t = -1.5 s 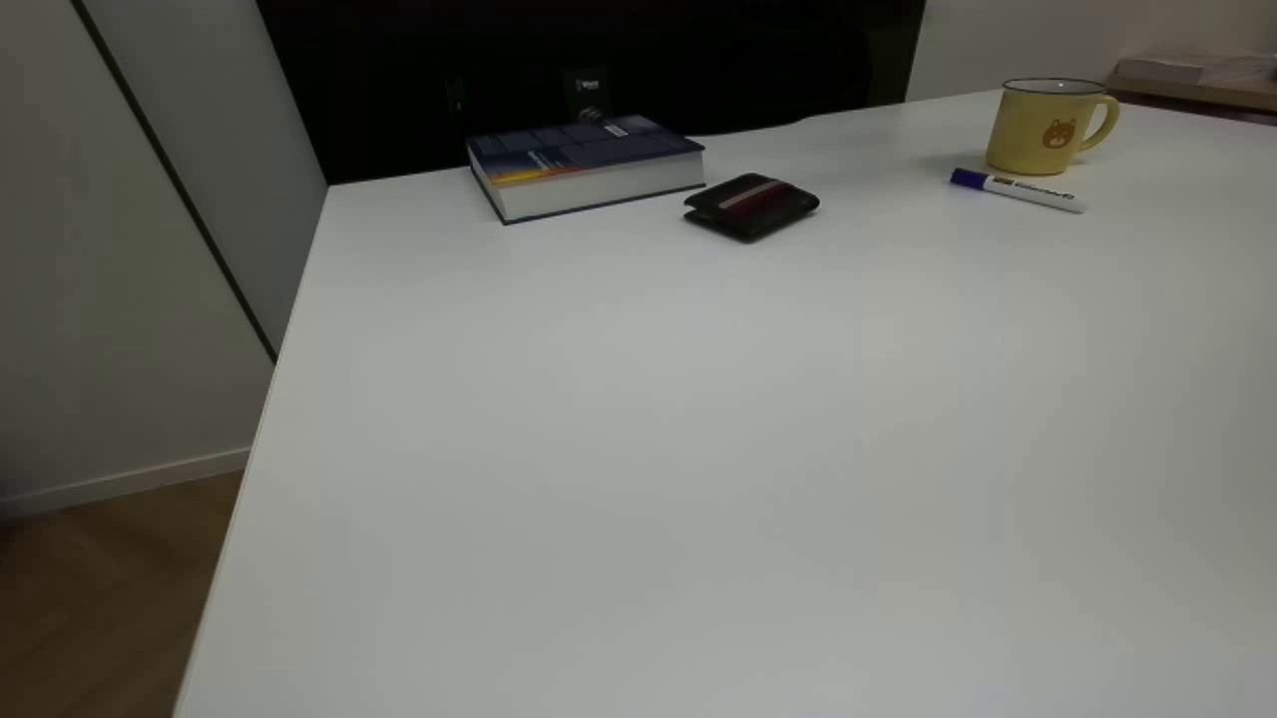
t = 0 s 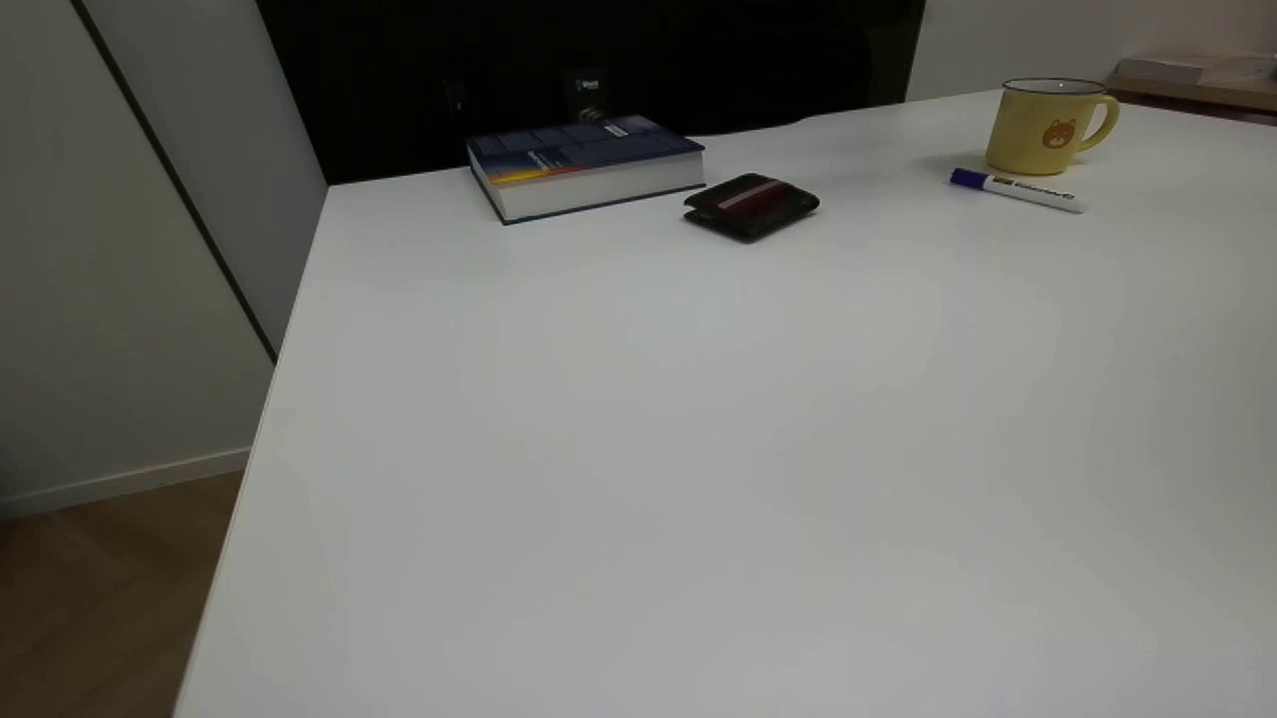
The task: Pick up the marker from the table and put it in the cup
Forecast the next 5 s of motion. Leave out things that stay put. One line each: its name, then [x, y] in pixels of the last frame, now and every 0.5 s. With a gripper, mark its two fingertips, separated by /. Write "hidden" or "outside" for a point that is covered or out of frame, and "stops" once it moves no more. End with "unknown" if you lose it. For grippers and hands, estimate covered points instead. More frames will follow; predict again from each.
white marker with blue cap: [1018, 191] [1018, 191] [1018, 191] [1018, 191] [1018, 191] [1018, 191] [1018, 191] [1026, 161] [1037, 120] [1049, 79] hidden
black robot gripper: outside [1001, 66]/[1057, 58] [996, 124]/[1045, 112] [1004, 159]/[1051, 144] [1011, 183]/[1057, 166] [1020, 198]/[1063, 180] [1034, 205]/[1066, 189] [1046, 174]/[1072, 160] [1059, 128]/[1079, 117] [1071, 83]/[1085, 75] outside

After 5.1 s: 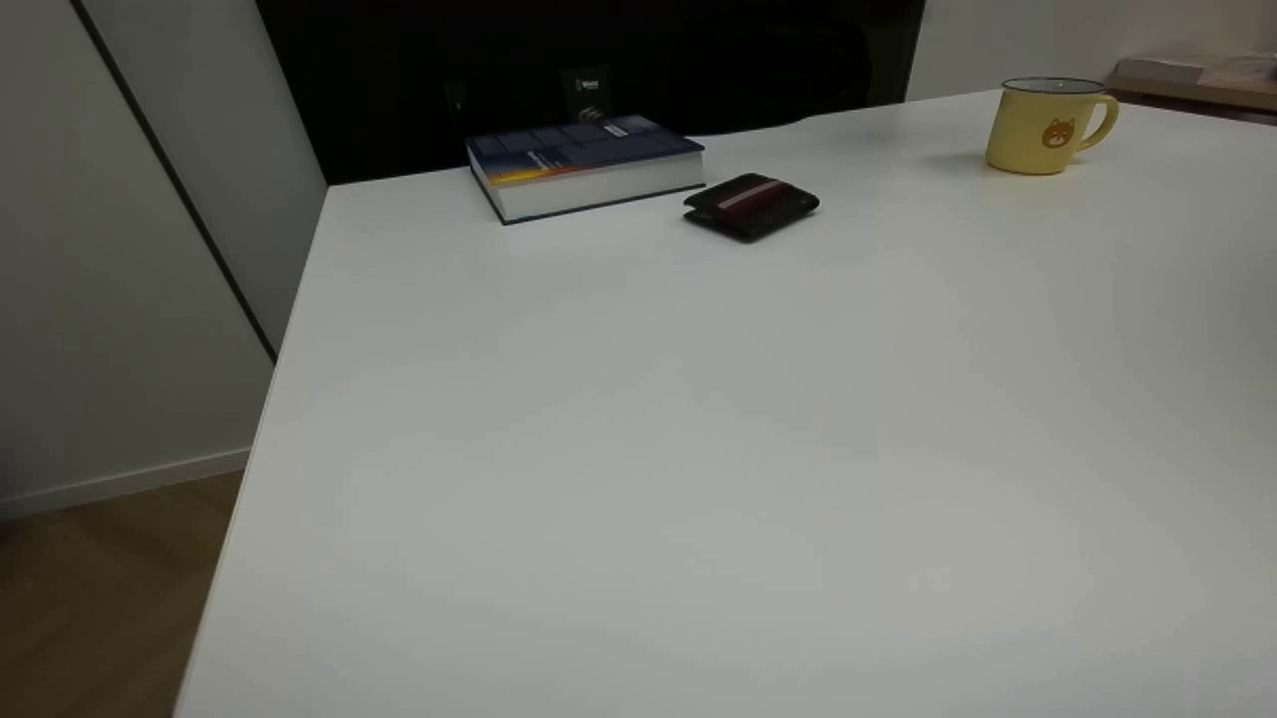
white marker with blue cap: hidden hidden hidden hidden [1095, 4] [1095, 20] [1096, 39] [1102, 44] [1083, 66] [1044, 109] [1042, 112]
black robot gripper: outside outside outside outside outside outside [1096, 27]/[1120, 38] [1099, 34]/[1128, 47] [1095, 29]/[1151, 50] [1086, 17]/[1183, 52] outside

